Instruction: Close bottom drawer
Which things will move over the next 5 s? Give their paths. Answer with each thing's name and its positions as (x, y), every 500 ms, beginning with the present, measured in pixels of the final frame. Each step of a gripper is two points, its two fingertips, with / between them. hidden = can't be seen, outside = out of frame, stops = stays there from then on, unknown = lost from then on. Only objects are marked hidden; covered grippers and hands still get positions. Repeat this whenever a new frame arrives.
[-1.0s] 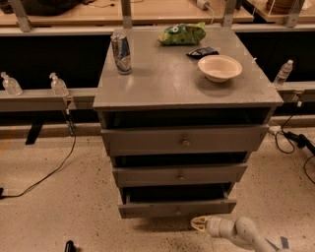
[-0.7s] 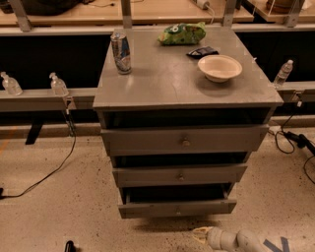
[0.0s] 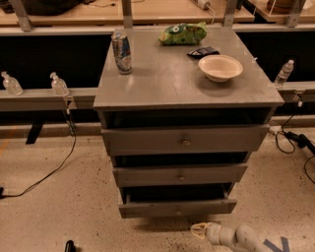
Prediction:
robot gripper: (191, 227)/(191, 231) (190, 216)/(190, 219) (190, 209)/(190, 212) (190, 209)/(190, 212) (191, 217)/(191, 220) (191, 227)/(191, 230) (190, 223)/(190, 226) (190, 220)/(190, 222) (188, 212)/(188, 215) (188, 207)/(188, 210) (188, 206)/(188, 208)

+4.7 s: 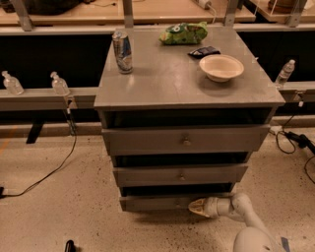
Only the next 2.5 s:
robot gripper: (188, 206)/(188, 208) (188, 206)/(188, 209) (187, 206)/(187, 209) (186, 206)/(186, 208) (185, 203)/(185, 205) (185, 200)/(185, 203)

